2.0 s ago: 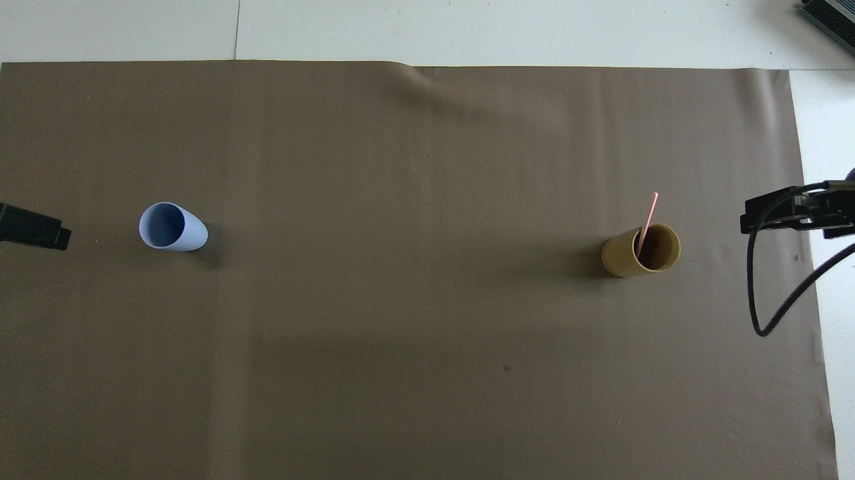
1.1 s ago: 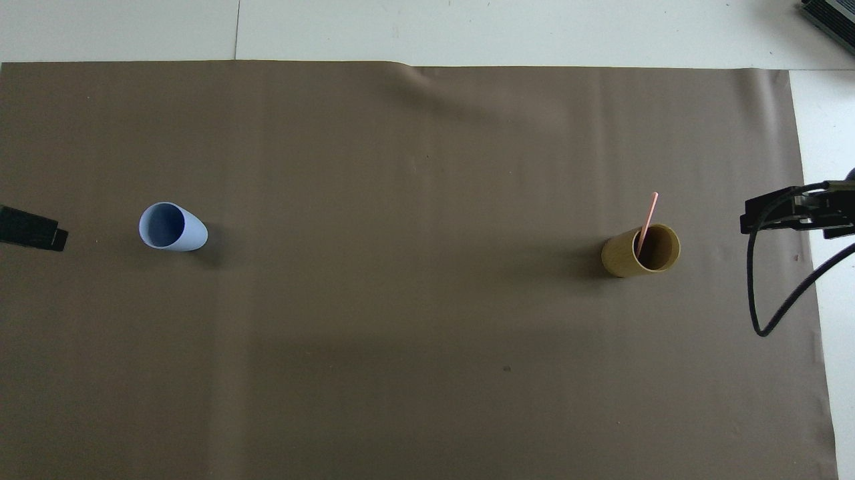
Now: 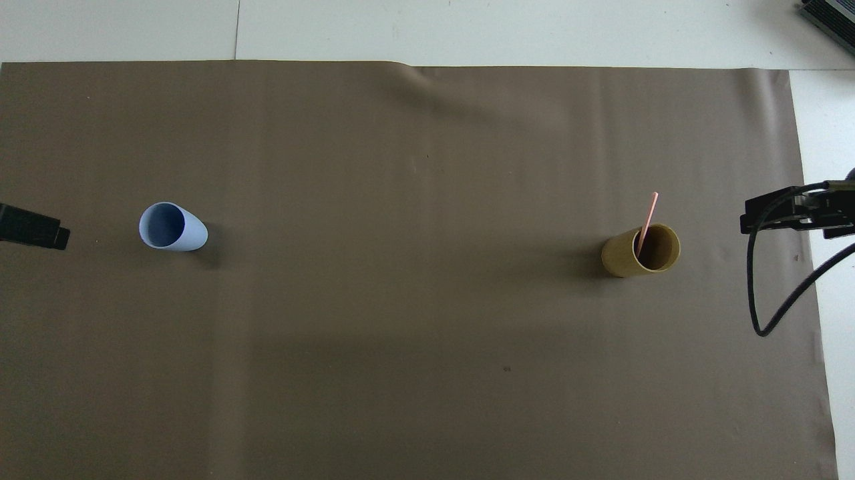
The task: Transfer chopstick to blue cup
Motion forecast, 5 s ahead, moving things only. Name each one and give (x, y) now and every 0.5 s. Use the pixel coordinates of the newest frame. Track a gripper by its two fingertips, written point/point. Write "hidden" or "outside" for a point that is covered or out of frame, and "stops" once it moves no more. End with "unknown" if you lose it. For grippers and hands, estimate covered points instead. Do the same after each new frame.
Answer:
blue cup: (174, 228) (174, 228) (174, 228) (174, 228) (174, 228) (174, 228) (176, 228) (186, 227) (279, 233) (385, 262) (401, 270)
robot's left gripper: (57, 239)/outside (63, 231)/outside (82, 214)/(7, 207) (121, 214)/(58, 208) (152, 206)/(98, 201) (160, 219)/(111, 214) (162, 224)/(135, 221) (164, 229)/(161, 229) (258, 234)/(255, 234) (370, 264)/(367, 264) (392, 274)/(385, 275)

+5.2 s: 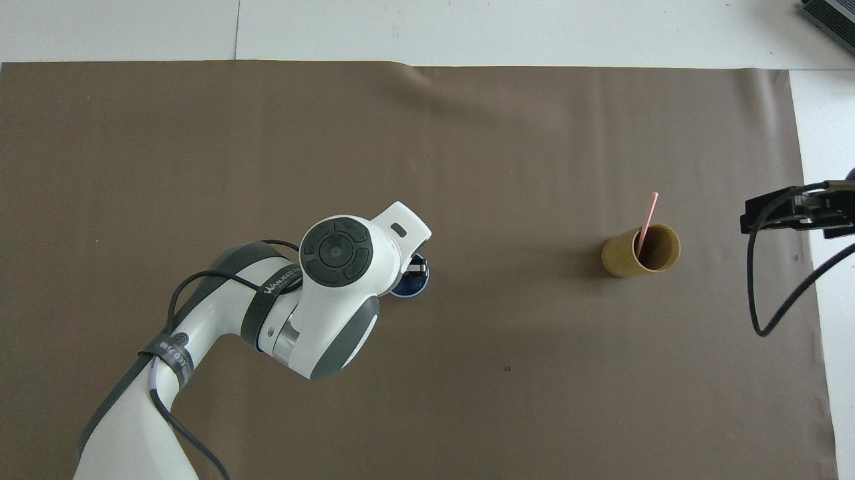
robot's left gripper: (403, 271)/(377, 272) (389, 249)/(336, 251) (245, 231)/(182, 229) (86, 223)/(10, 213) (68, 230)/outside (78, 236)/outside stops
robot's right gripper: (826, 229)/(748, 224) (826, 229)/(748, 224) (826, 229)/(748, 224) (826, 229)/(748, 224) (826, 229)/(748, 224) (826, 228)/(747, 224) (770, 194)/(703, 204) (716, 181)/(660, 201) (679, 199)/(630, 220) (656, 212)/(636, 221) (651, 213)/(647, 214)

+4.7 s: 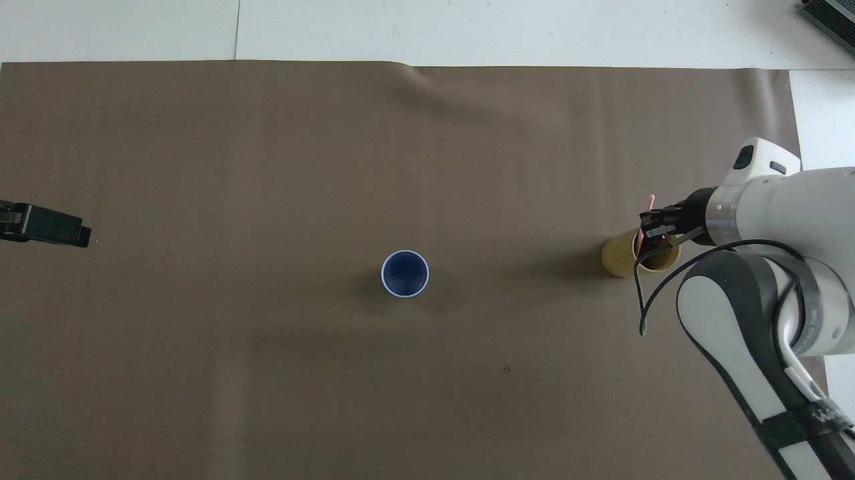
pink chopstick: (643, 231) (647, 225) (672, 219) (665, 210) (535, 236) (438, 242) (409, 235) (409, 246) (398, 249) stops
robot's right gripper: (650, 215)/(643, 218) (655, 207)/(651, 208) (683, 198)/(679, 199) (679, 188)/(674, 190) (534, 228)/(529, 230) (438, 219)/(433, 220) (416, 212)/(411, 213) (416, 226)/(410, 227) (426, 233)/(394, 240) (497, 198)/(437, 203) (642, 187)/(575, 179)

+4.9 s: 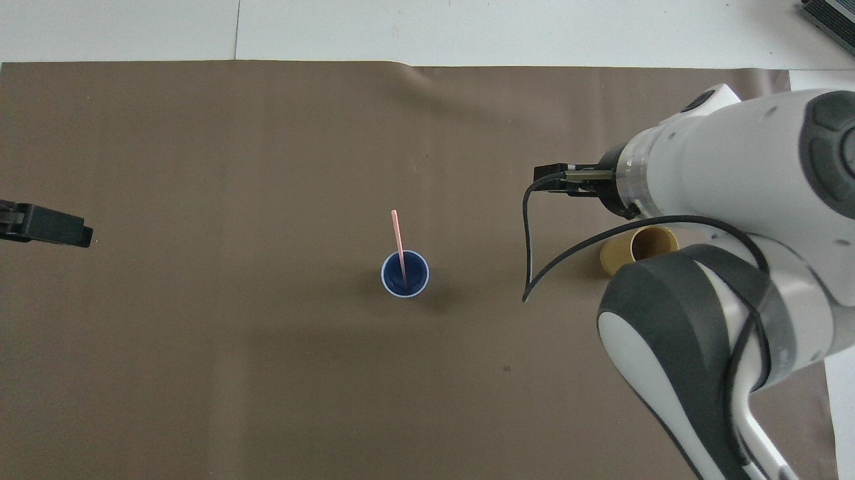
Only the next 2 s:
robot's right gripper: (613, 187)/(548, 182) (712, 200)/(641, 188) (831, 235)/(754, 223) (831, 244)/(756, 236) unknown

